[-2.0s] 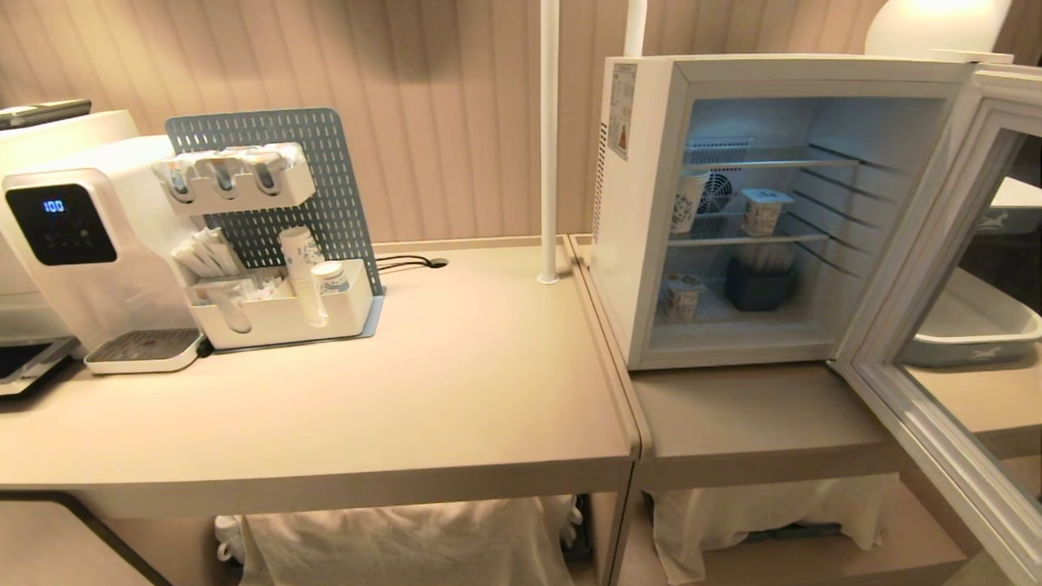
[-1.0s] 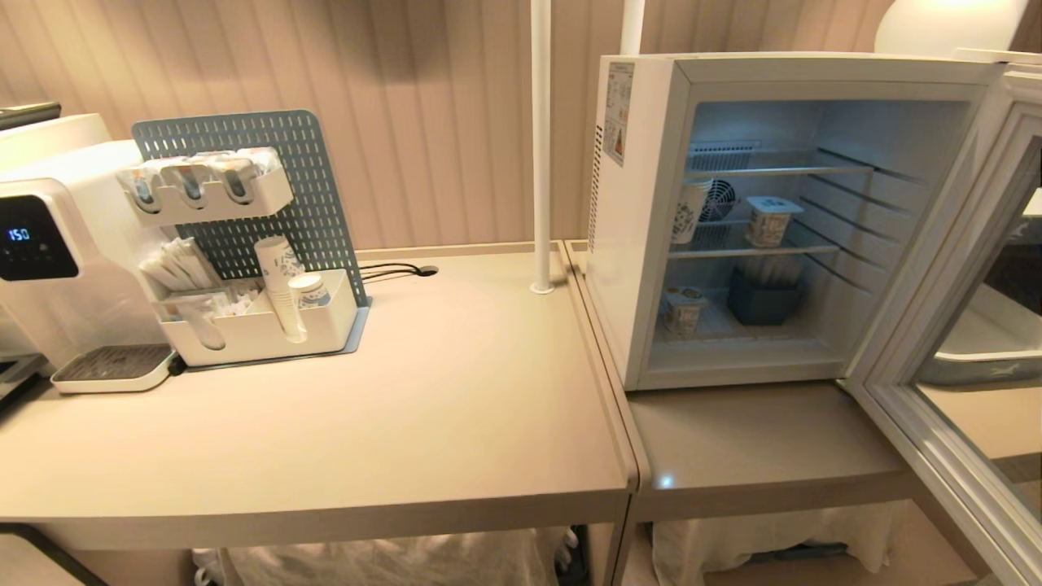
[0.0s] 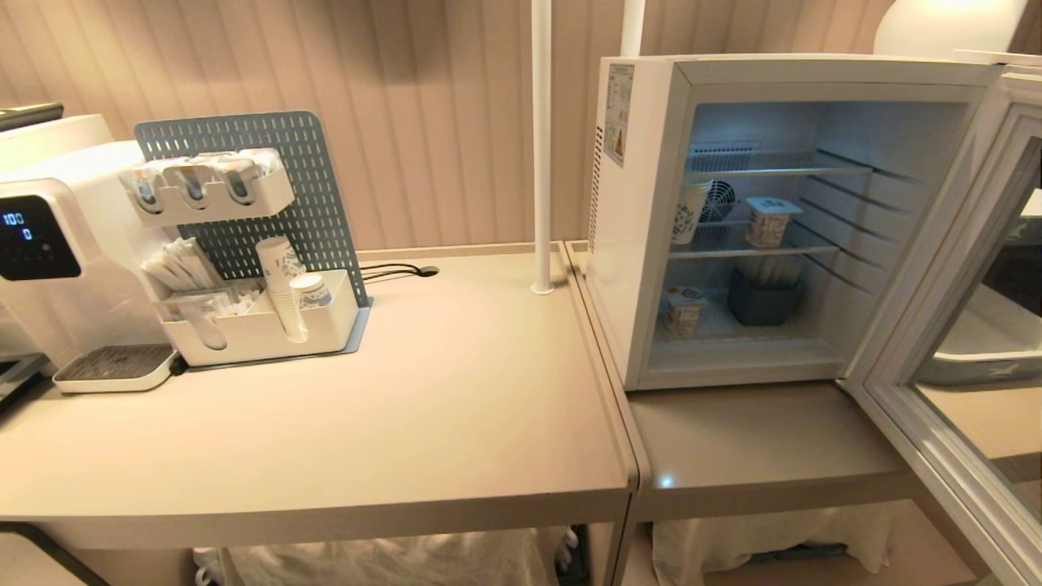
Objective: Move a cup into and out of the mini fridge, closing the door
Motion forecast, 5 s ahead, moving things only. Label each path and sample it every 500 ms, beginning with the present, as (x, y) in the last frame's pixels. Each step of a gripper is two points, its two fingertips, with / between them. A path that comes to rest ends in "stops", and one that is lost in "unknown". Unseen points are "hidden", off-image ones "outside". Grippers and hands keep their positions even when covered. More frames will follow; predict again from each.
white yogurt cup with blue-printed lid: (772, 221) (772, 221) (772, 221) (772, 221) (772, 221) (772, 221) (771, 222) (769, 223) (778, 239) (822, 232) (930, 213)
robot's right gripper: outside (901, 340)/(936, 333) (798, 248)/(862, 248) (764, 248)/(834, 249) (741, 237)/(808, 238) (743, 233)/(810, 233) (732, 233)/(795, 232) (725, 244)/(768, 242) (743, 253)/(771, 252) (794, 245)/(817, 244) (844, 246)/(871, 245)

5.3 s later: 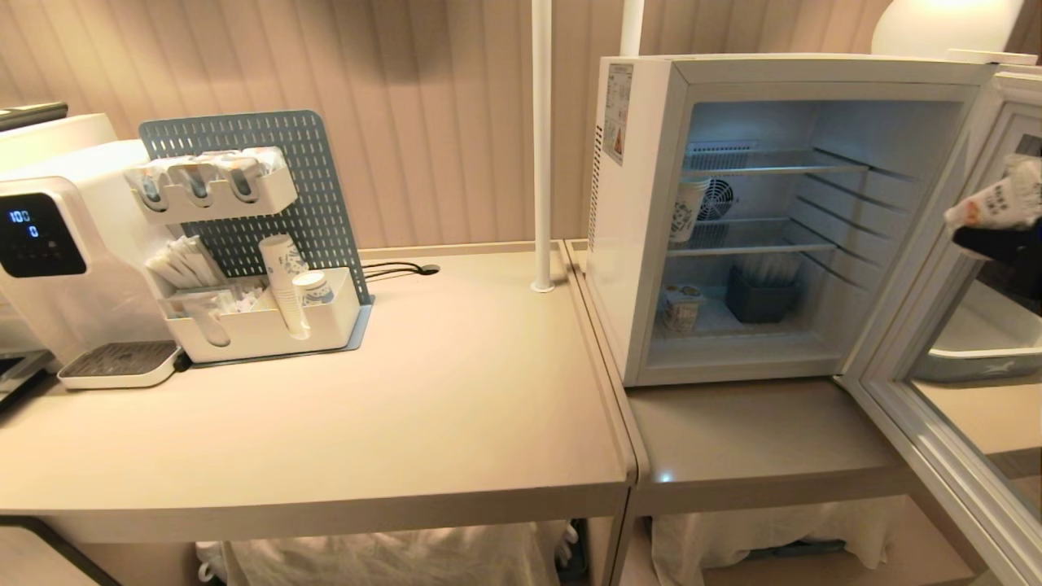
white yogurt cup with orange-printed lid: (681, 309) (681, 309) (681, 309) (681, 309) (681, 309) (681, 309) (681, 309) (687, 310) (731, 310) (790, 311) (840, 310)
robot's right gripper: (957, 230)/(989, 232) outside stops

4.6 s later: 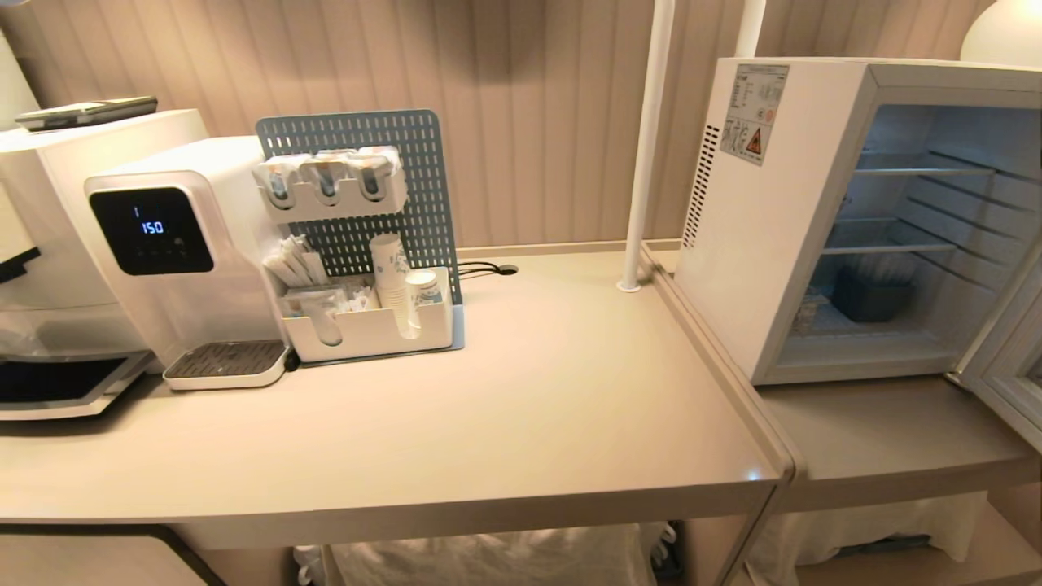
white yogurt cup with blue-printed lid: hidden hidden hidden (967, 431) (880, 410) (782, 377) (756, 344) (743, 324) (731, 317) (723, 317) (718, 317)
white yogurt cup with orange-printed lid: (801, 311) (850, 310) (862, 309) (860, 309) hidden hidden hidden hidden hidden hidden hidden
robot's right gripper: outside outside outside (1008, 482)/(1032, 469) (797, 439)/(815, 433) (759, 367)/(778, 365) (738, 346)/(755, 344) (729, 324)/(744, 322) (718, 333)/(732, 330) (704, 341)/(718, 338) (700, 344)/(714, 341)

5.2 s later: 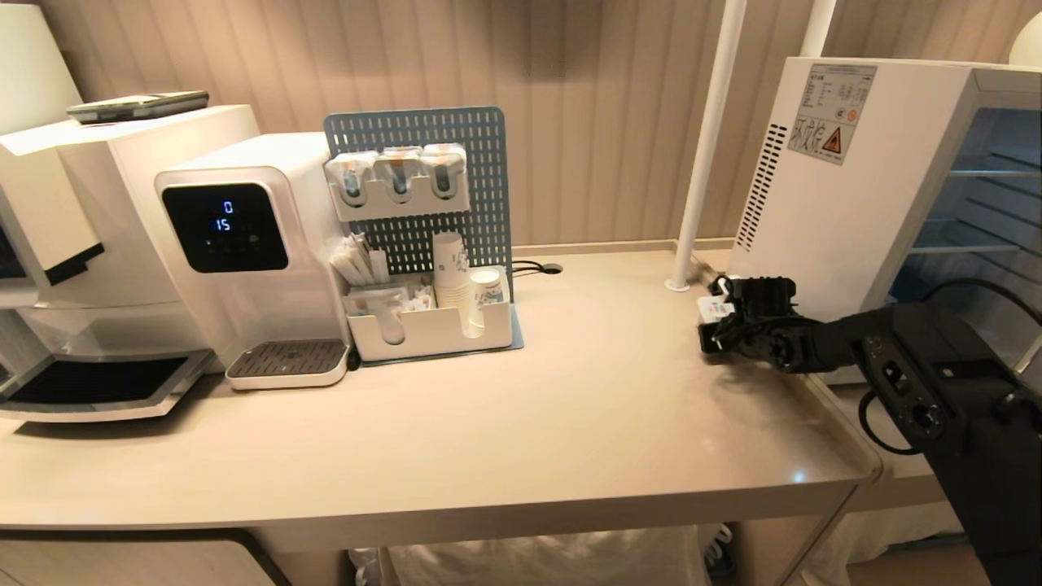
robot's right gripper: (698, 346)/(714, 343) (690, 351)/(719, 345) (703, 376)/(738, 368) (782, 355)/(817, 347) outside outside stops

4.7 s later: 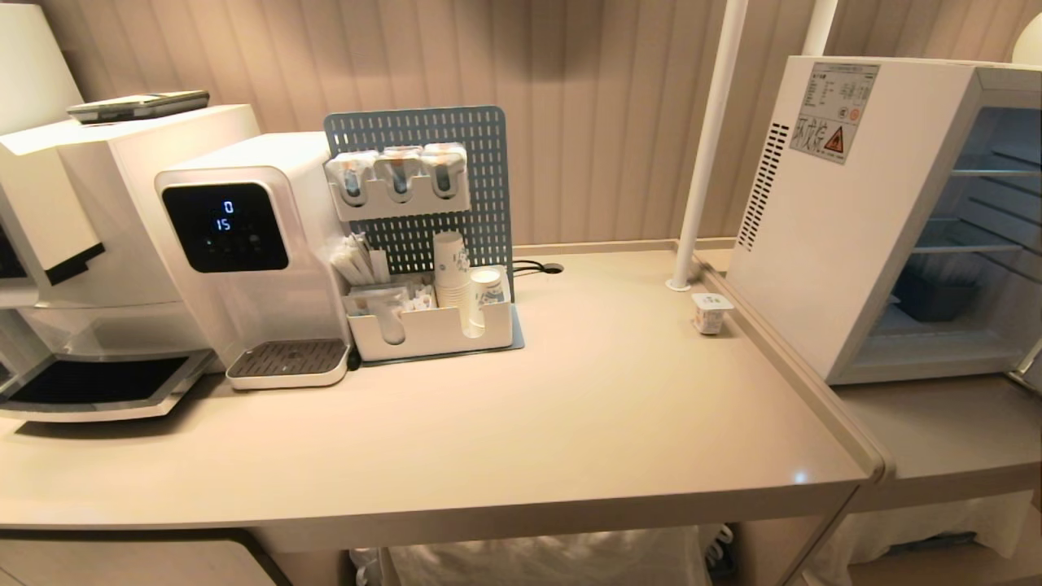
white yogurt cup with blue-printed lid: (710, 314) (695, 314) (643, 314) (599, 316) (589, 316) stops
white yogurt cup with orange-printed lid: hidden (848, 309) (795, 309) (743, 309) (733, 309) stops
robot's right gripper: outside outside outside outside outside outside outside (971, 438)/(973, 437) (856, 405)/(858, 405) (801, 361)/(802, 361) (769, 343)/(770, 343)

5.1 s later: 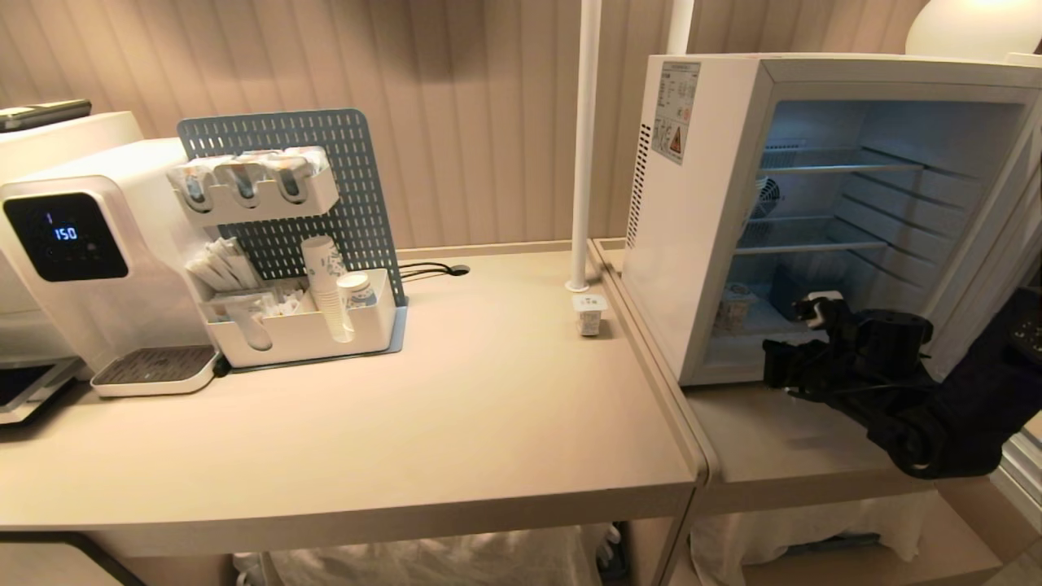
white yogurt cup with orange-printed lid: (733, 309) (733, 309) (733, 309) (733, 309) (733, 309) (733, 309) (733, 310) (740, 314) (746, 319) (754, 325) (800, 334)
robot's right gripper: (766, 341)/(767, 341) (749, 325)/(750, 325) (742, 323)/(744, 323) (730, 326)/(763, 320) (717, 324)/(765, 316) (707, 314)/(758, 305) (697, 305)/(748, 296) (701, 297)/(740, 293) (712, 312)/(734, 310) (725, 336)/(749, 333) (741, 336)/(764, 333)

